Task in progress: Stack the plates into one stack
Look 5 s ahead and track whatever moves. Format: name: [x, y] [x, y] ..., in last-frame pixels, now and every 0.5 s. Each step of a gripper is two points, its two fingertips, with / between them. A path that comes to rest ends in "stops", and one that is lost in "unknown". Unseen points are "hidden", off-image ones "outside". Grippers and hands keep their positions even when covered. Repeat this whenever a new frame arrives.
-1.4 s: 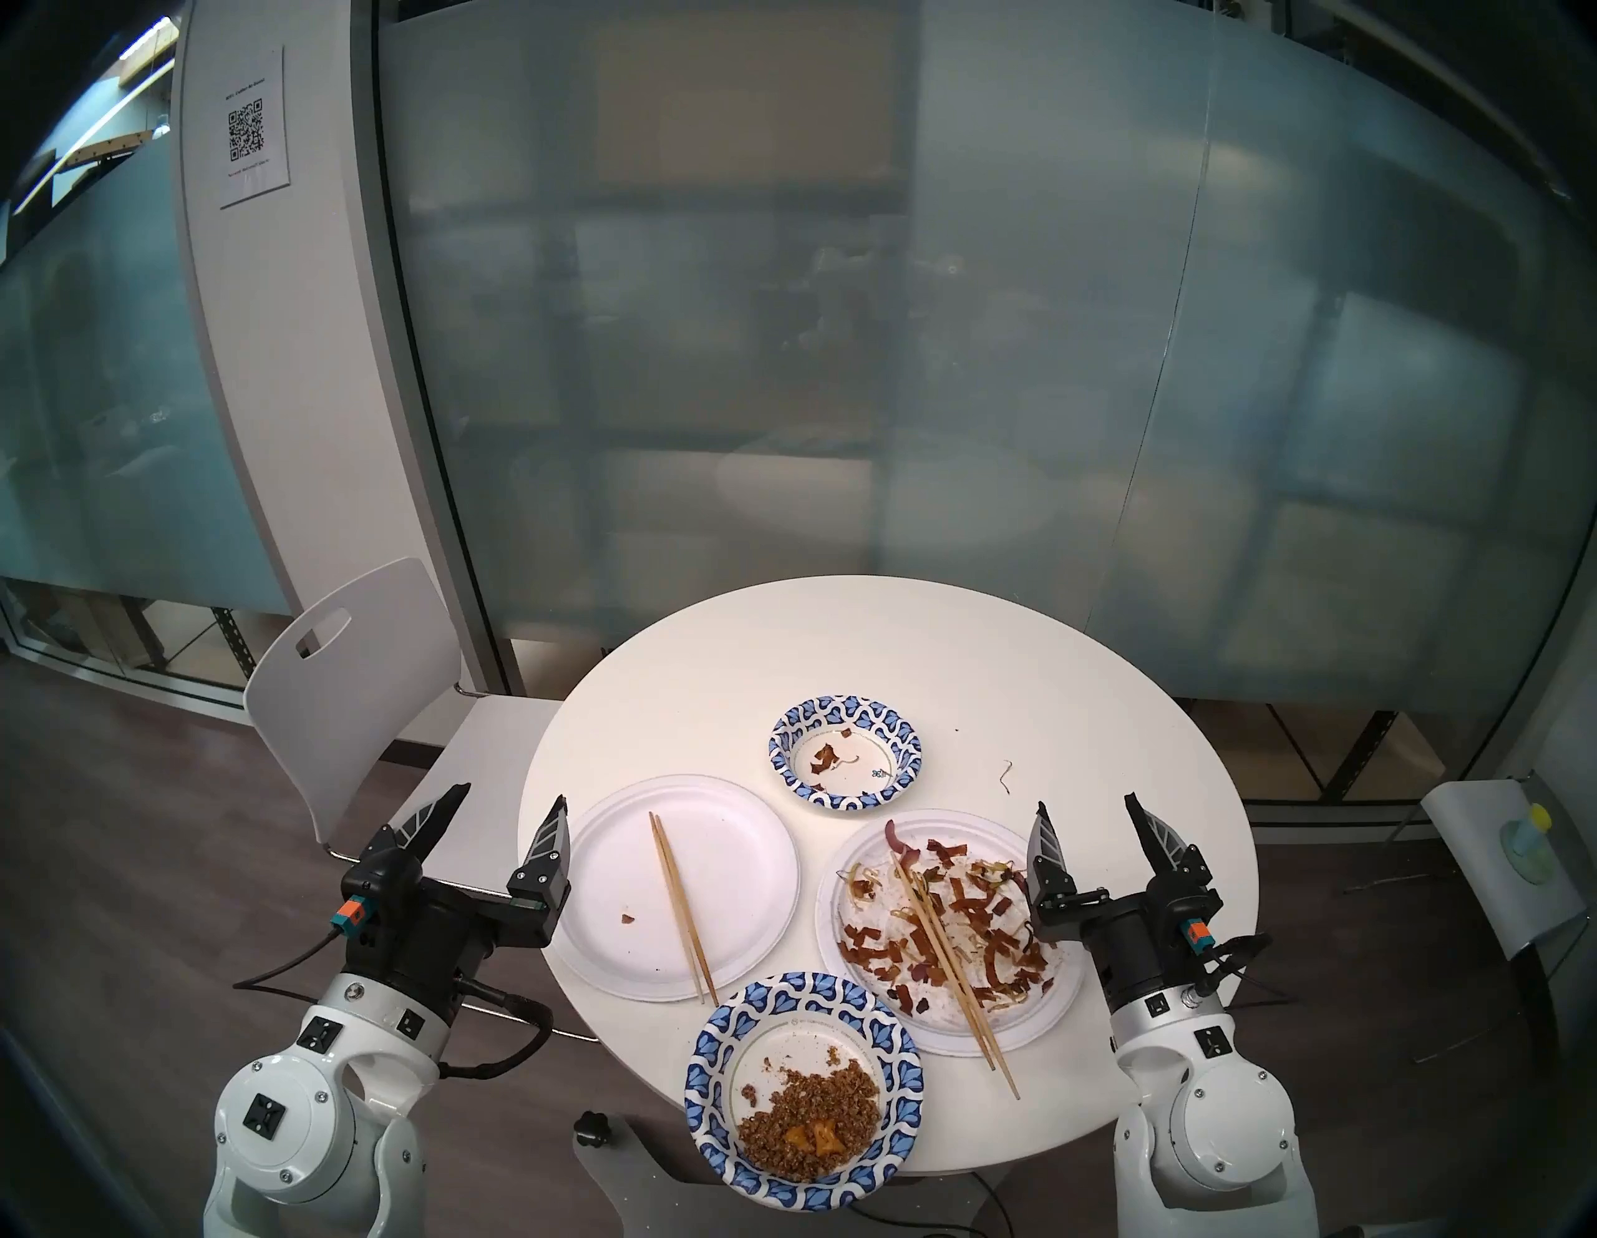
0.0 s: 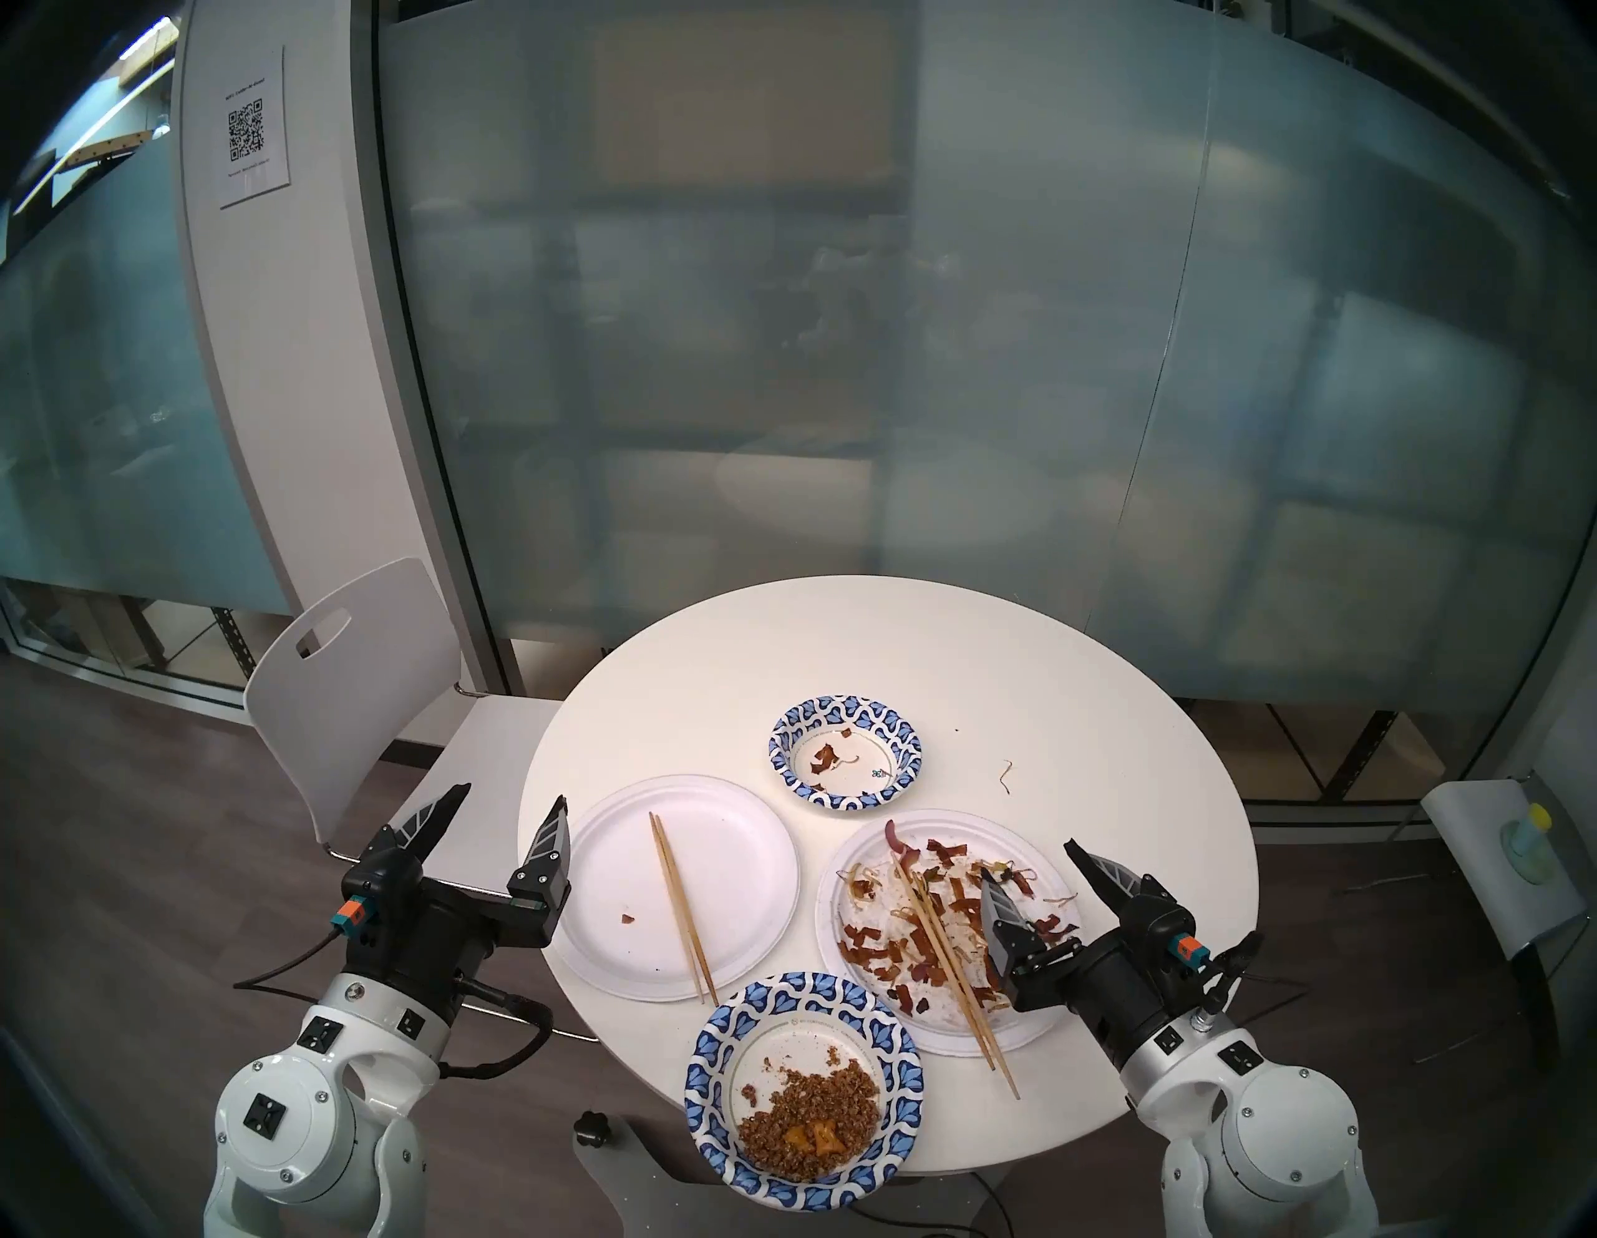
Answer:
robot's right gripper: [1064, 851]/[983, 872] [1038, 910]/[958, 940] [1014, 942]/[939, 977] [1007, 954]/[942, 990] [987, 950]/[922, 990] [970, 952]/[910, 994] [964, 957]/[908, 999] [963, 961]/[909, 1001] [957, 972]/[915, 1005] [957, 978]/[934, 996] [970, 948]/[951, 963]

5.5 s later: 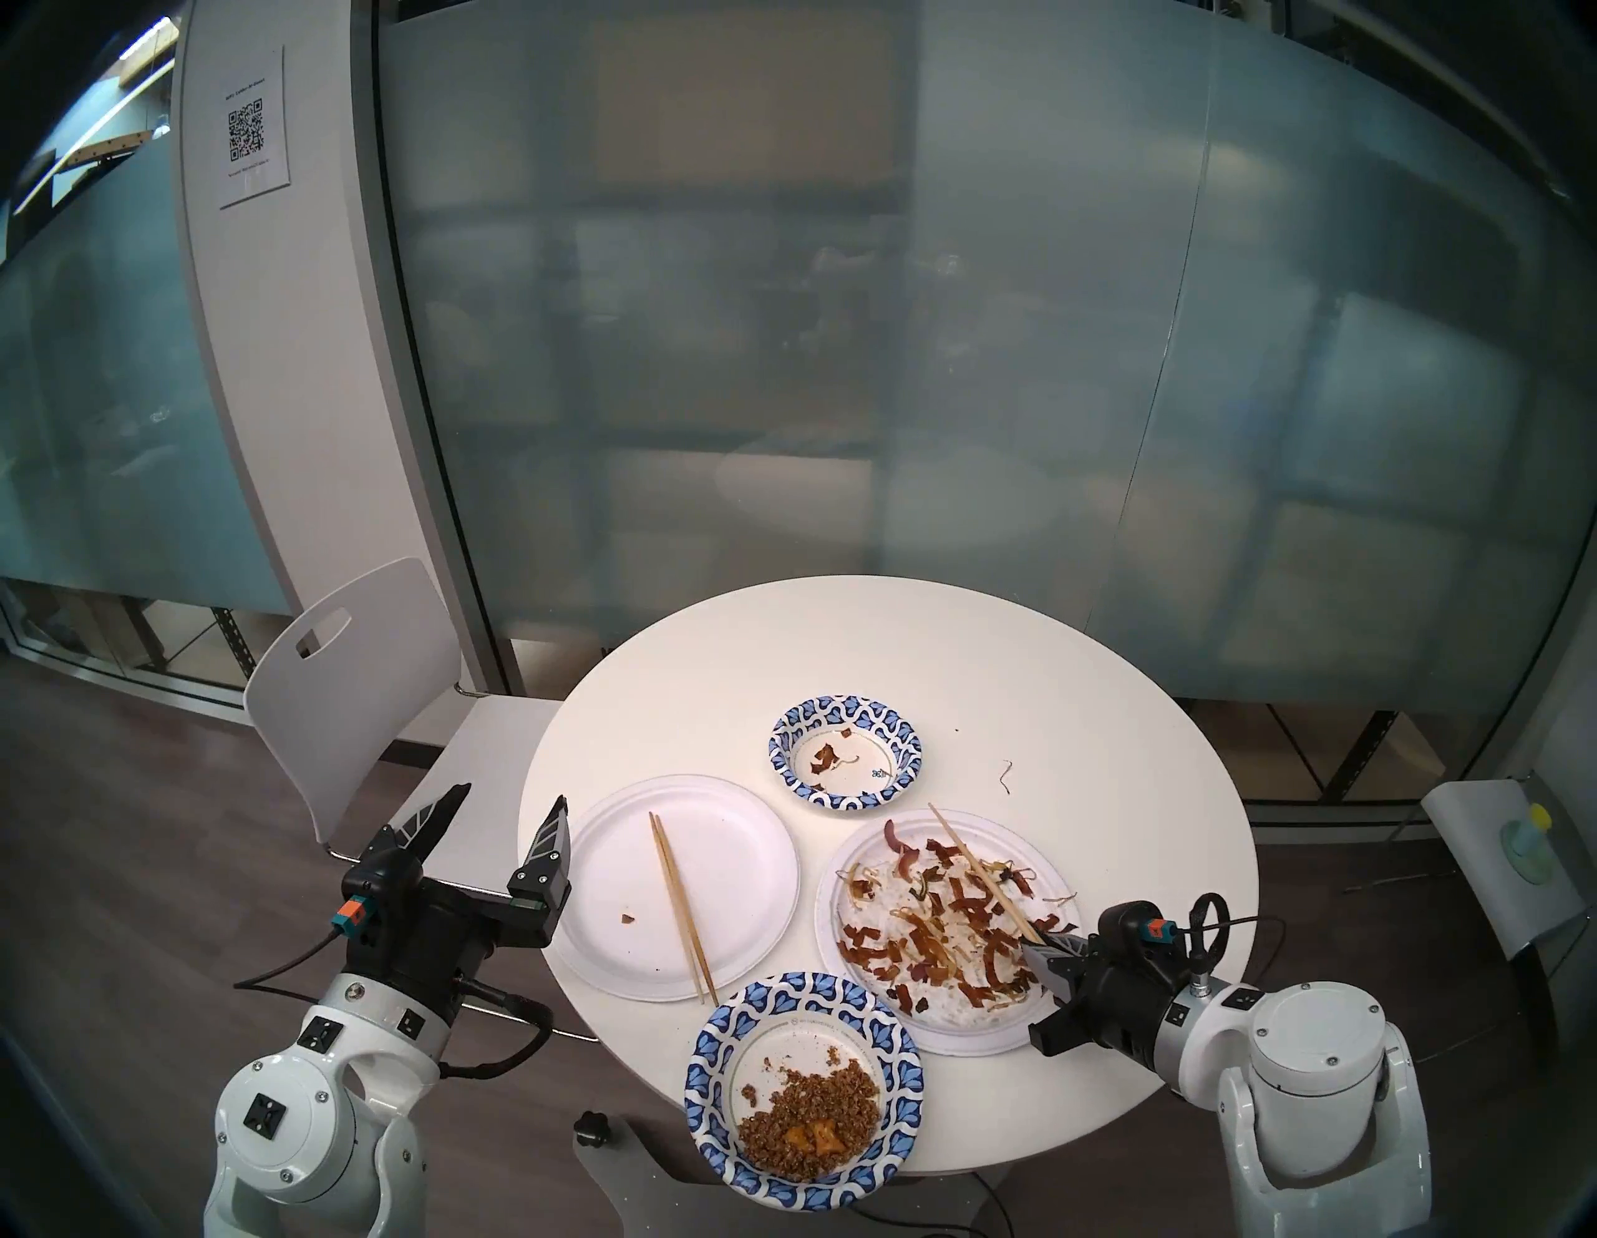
pair of wooden chopsticks: [1026, 924] [1128, 914] [1148, 939] [1128, 945] [1116, 945] stops
robot's left gripper: [468, 786]/[561, 797] [468, 786]/[561, 797] [468, 786]/[561, 797] [468, 786]/[561, 797] [468, 786]/[561, 797] [468, 786]/[561, 797] [468, 786]/[561, 797] [488, 800]/[576, 818] [535, 844]/[609, 880] [595, 869]/[658, 914] [598, 869]/[654, 921]
robot's right gripper: [1021, 937]/[1014, 941] [1129, 936]/[1124, 937] [1148, 963]/[1143, 964] [1128, 967]/[1123, 968] [1118, 955]/[1109, 956] [1129, 957]/[1101, 963] [1166, 922]/[1110, 936] [1161, 907]/[1099, 923] [1157, 911]/[1094, 926] stops

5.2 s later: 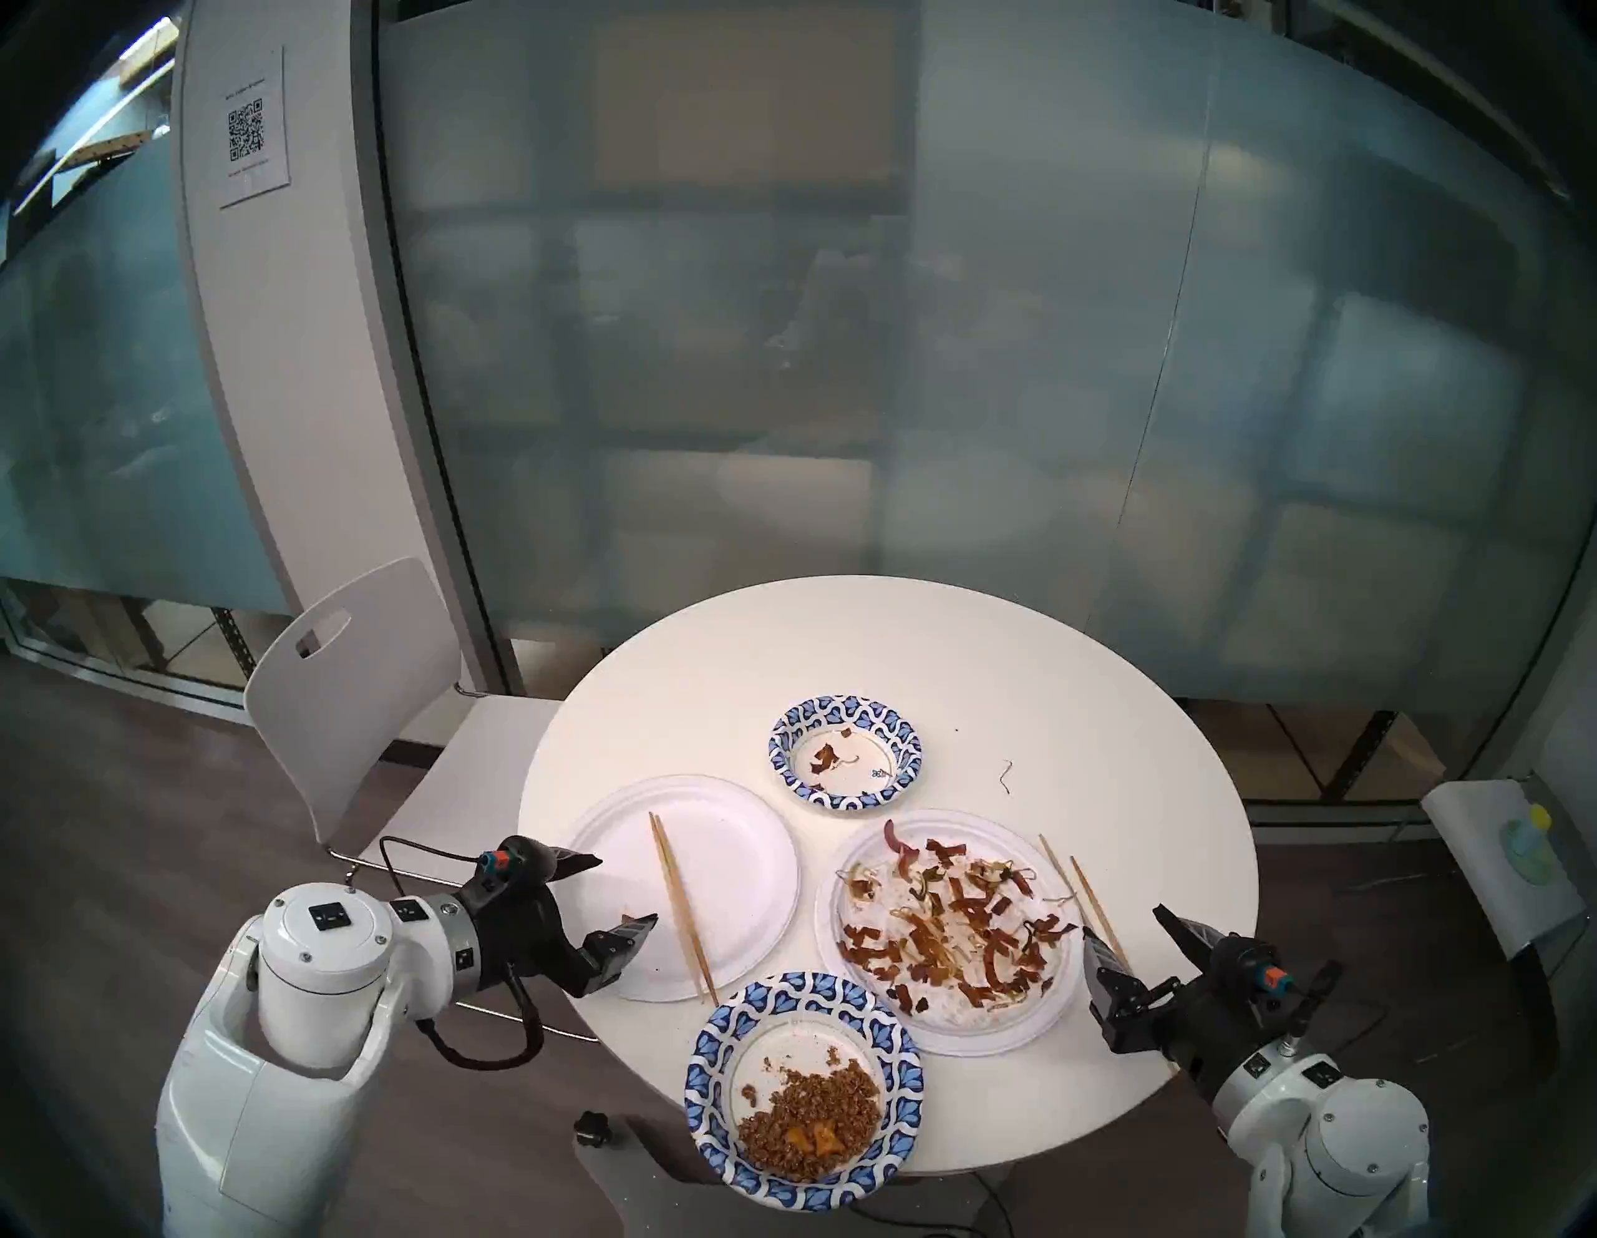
empty white paper plate: [674, 886] [674, 886] [674, 886] [674, 886] [674, 886] [674, 886] [663, 882] [651, 877] [640, 874] [634, 876] [661, 893]
robot's left gripper: [599, 859]/[654, 911] [595, 892]/[658, 928] [614, 915]/[688, 939] [644, 913]/[723, 930] [648, 935]/[728, 949] [654, 942]/[733, 954] [659, 937]/[738, 947] [661, 932]/[740, 940] [658, 926]/[736, 931] [651, 930]/[729, 935] [658, 945]/[720, 950]
robot's right gripper: [1153, 915]/[1083, 929] [1153, 915]/[1084, 929] [1156, 923]/[1084, 936] [1165, 933]/[1093, 946] [1177, 940]/[1104, 953] [1175, 939]/[1102, 951] [1176, 944]/[1103, 955] [1177, 948]/[1105, 959] [1177, 945]/[1105, 954] stops

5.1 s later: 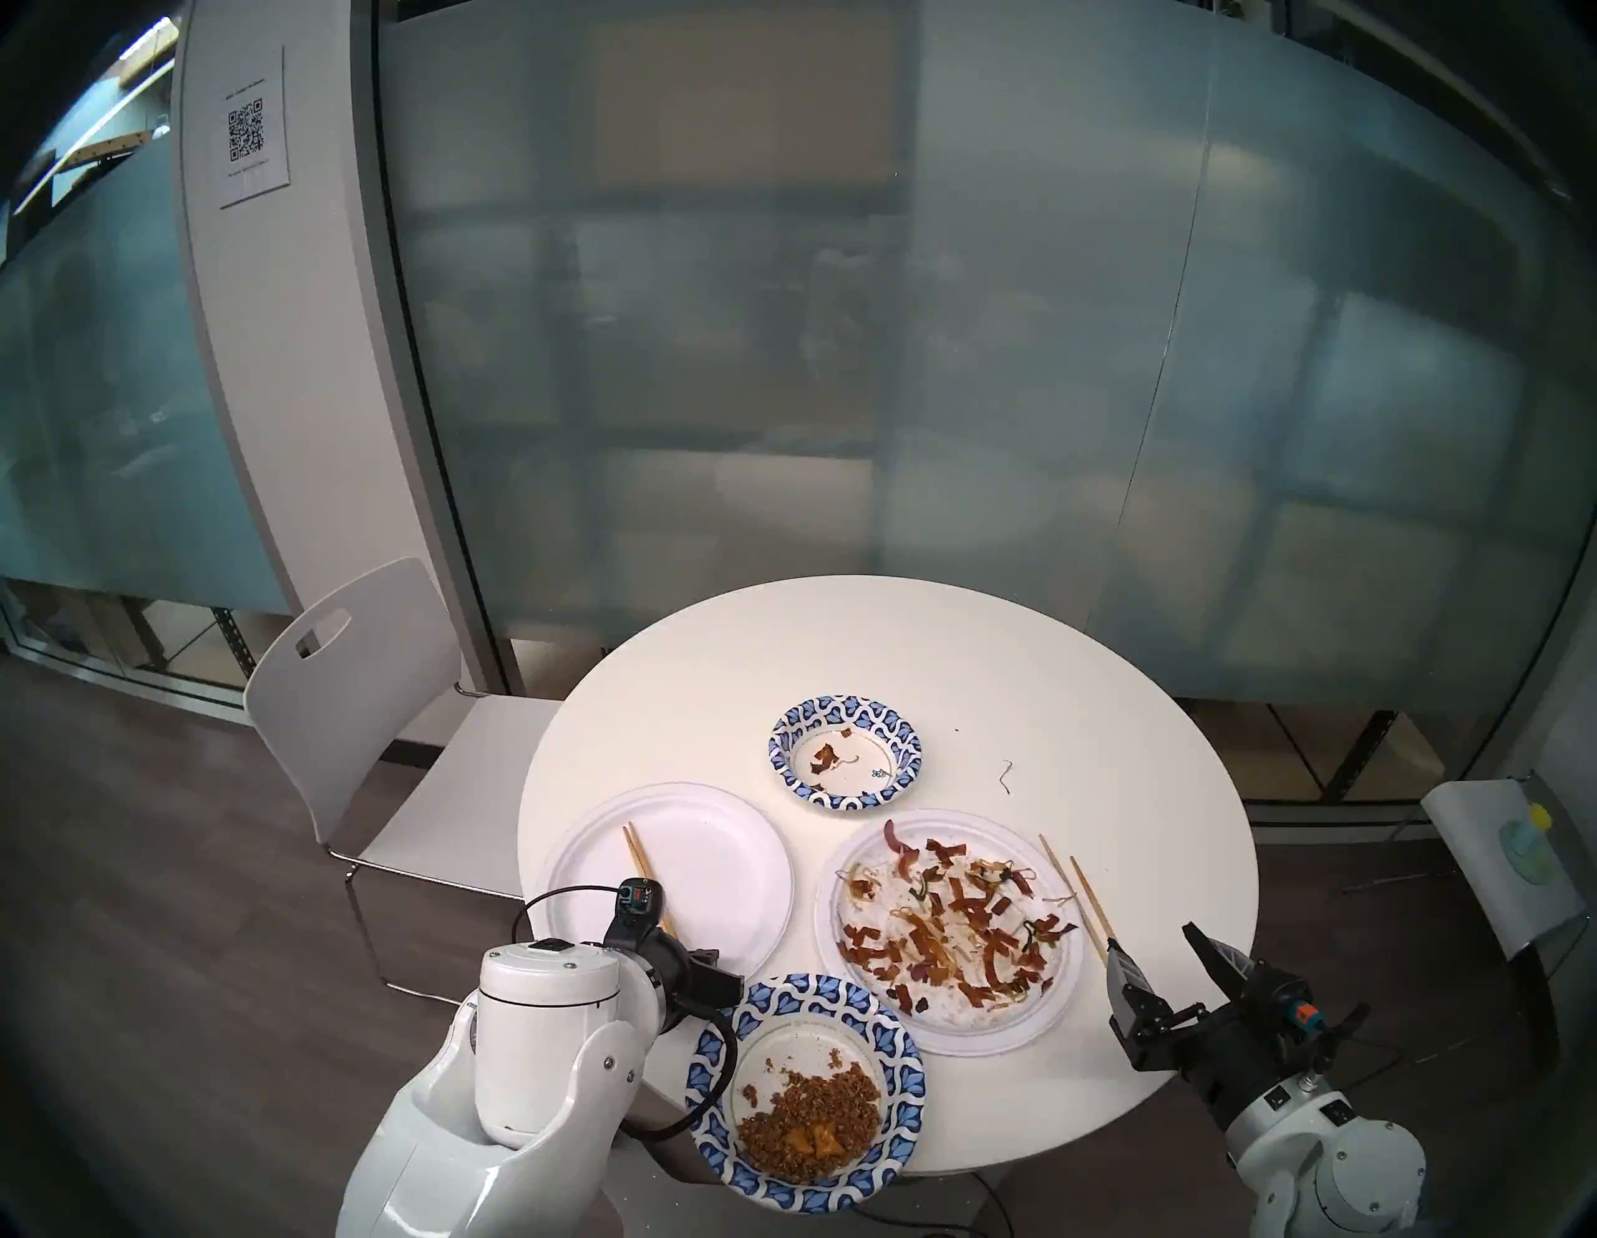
pair of wooden chopsticks: [664, 914] [694, 901] [671, 878] [600, 826] [542, 824] [502, 829] [484, 826] [482, 824] [476, 818] stops
robot's left gripper: [666, 948]/[712, 951] [675, 943]/[709, 945] [672, 922]/[682, 922] [593, 861]/[603, 860] [539, 867]/[549, 866] [497, 870]/[505, 868] [483, 865]/[492, 864] [480, 862]/[489, 860] [475, 858]/[483, 856] stops
robot's right gripper: [1182, 933]/[1108, 941] [1182, 930]/[1107, 939] [1171, 922]/[1098, 931] [1075, 873]/[1004, 890] [948, 837]/[881, 863] [860, 827]/[801, 855] [825, 819]/[777, 844] [813, 819]/[771, 839] [794, 812]/[755, 830] [789, 824]/[753, 845] [786, 831]/[759, 850]

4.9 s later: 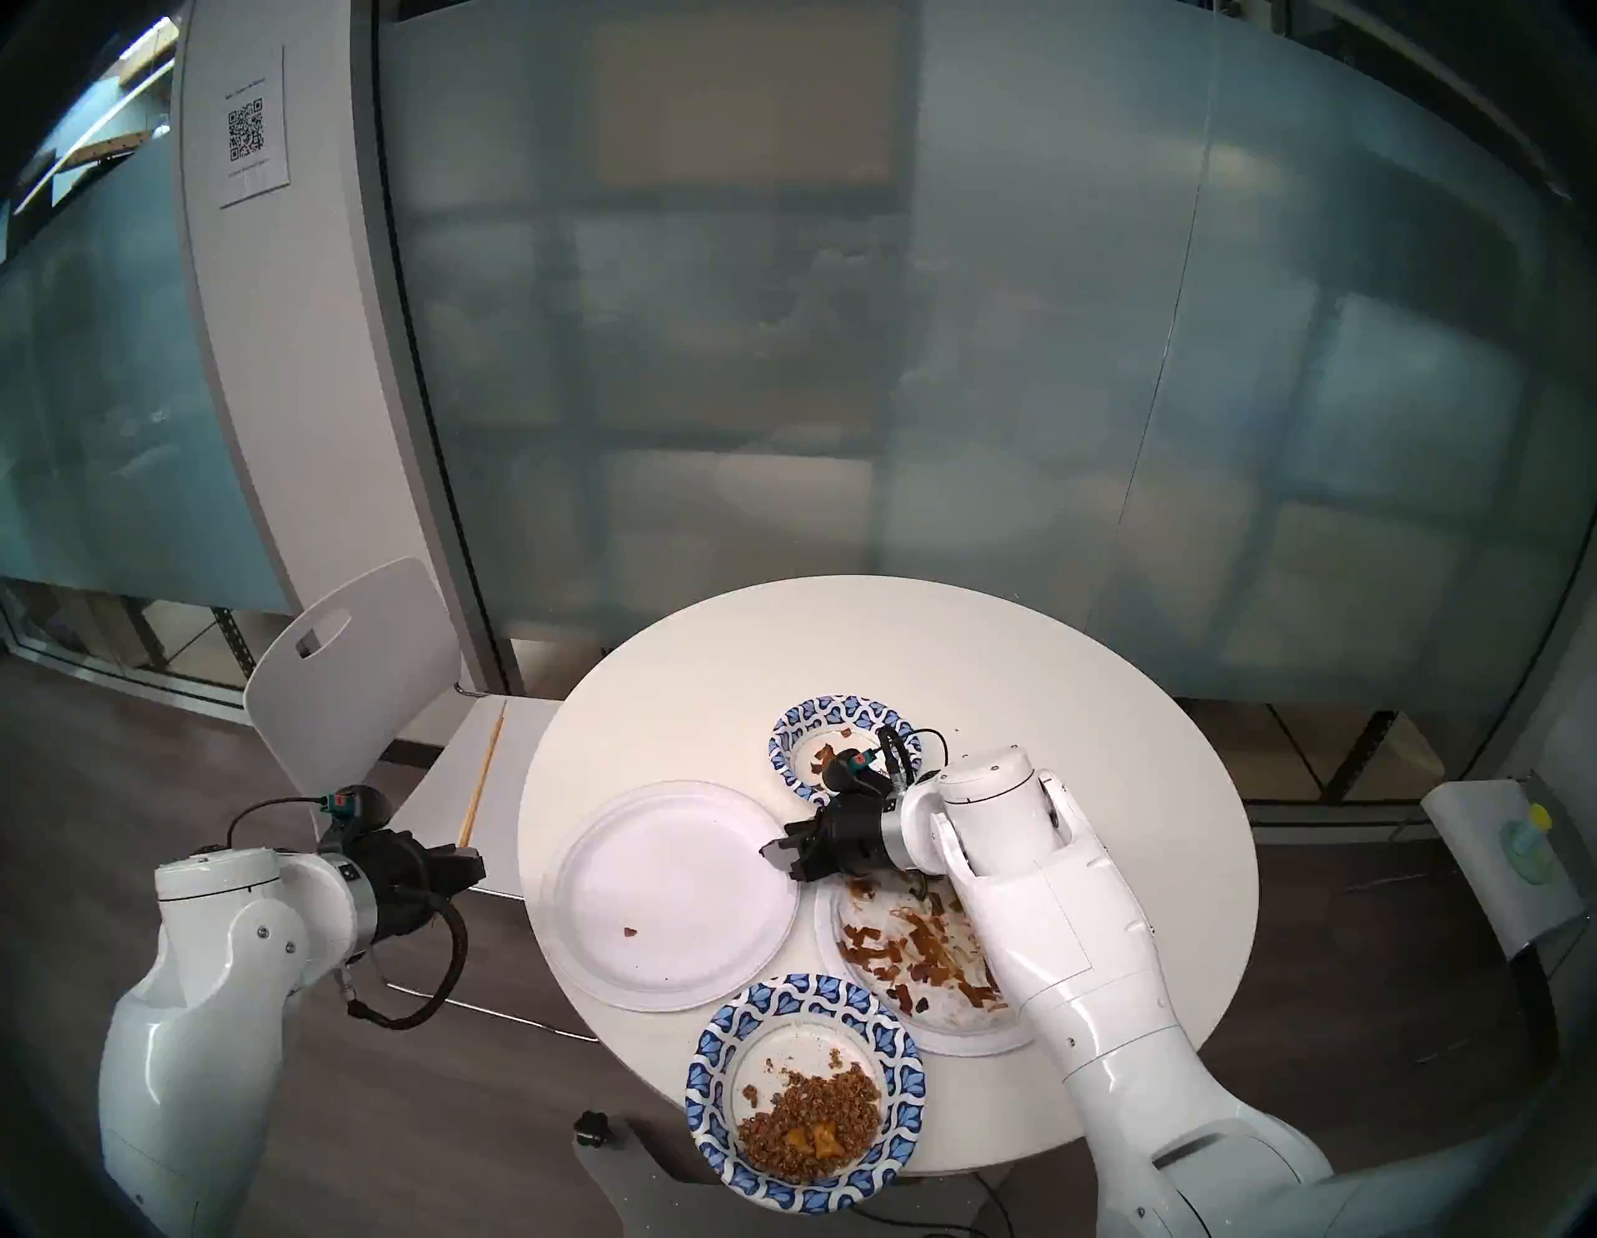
empty white paper plate: [671, 896] [671, 896] [673, 886] [692, 850] [695, 822] [698, 794] [733, 794] [777, 796] [850, 820] [931, 855] [989, 891]
pair of wooden chopsticks: [472, 811] [472, 811] [471, 811] [470, 812] [474, 817] [478, 823] [486, 824] [505, 826] [528, 826] [551, 824] [552, 825]
robot's left gripper: [469, 851]/[477, 850] [469, 849]/[477, 848] [468, 850]/[476, 848] [468, 850]/[476, 849] [474, 853]/[481, 851] [477, 861]/[485, 860] [478, 864]/[486, 863] [500, 863]/[508, 862] [520, 865]/[528, 864] [546, 869]/[554, 868] [545, 868]/[553, 867]
robot's right gripper: [788, 831]/[760, 851] [775, 826]/[755, 842] [766, 819]/[754, 827] [789, 802]/[788, 803] [798, 785]/[797, 786] [804, 759]/[803, 759] [839, 771]/[838, 770] [893, 781]/[892, 780] [968, 812]/[967, 811] [1060, 855]/[1059, 855] [1123, 908]/[1122, 907]

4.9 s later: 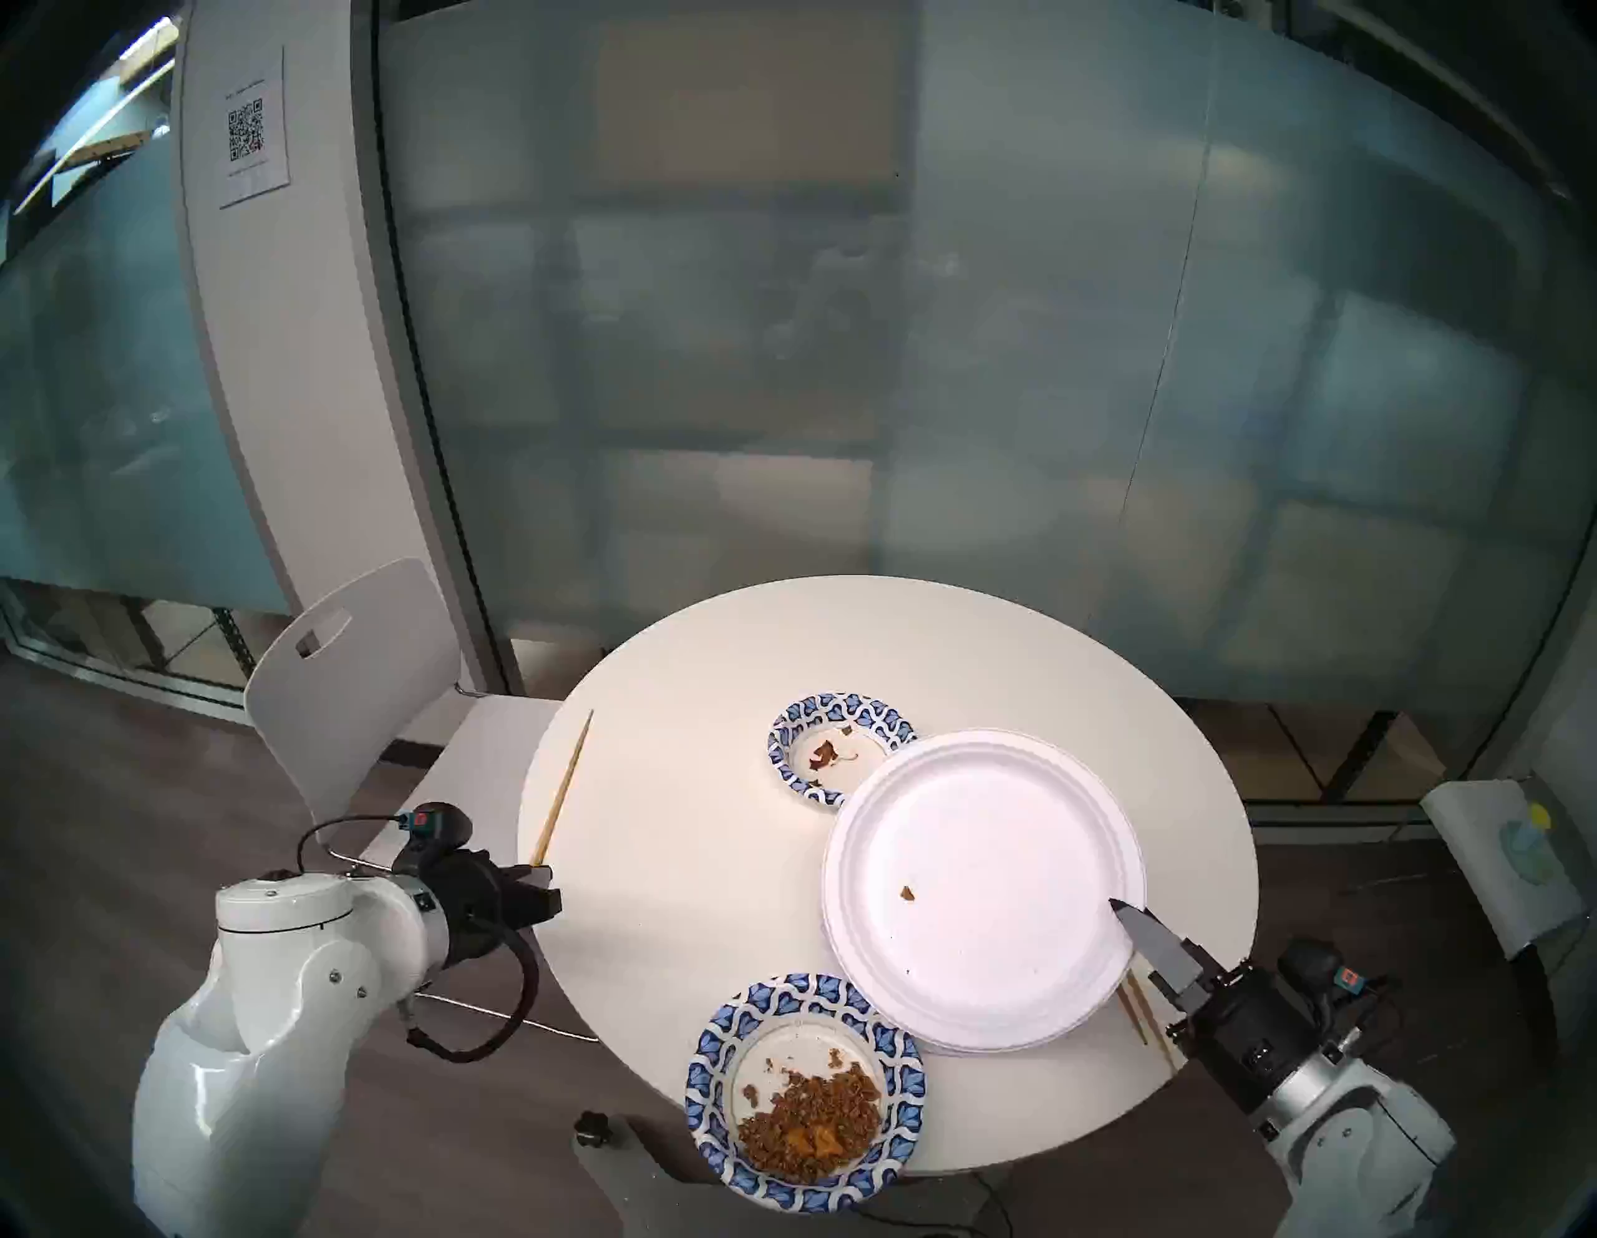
empty white paper plate: [983, 889] [1013, 903] [1014, 907] [993, 904] [973, 901] [963, 897] [953, 894] [952, 904] [951, 914] stops
robot's right gripper: [1113, 901]/[1112, 900] [1143, 939]/[1142, 938] [1136, 935]/[1135, 934] [1120, 925]/[1119, 924] [1090, 923]/[1089, 922] [1077, 912]/[1075, 911] [1065, 913]/[1064, 912] [1072, 926]/[1071, 926] [1066, 923]/[1064, 922] stops

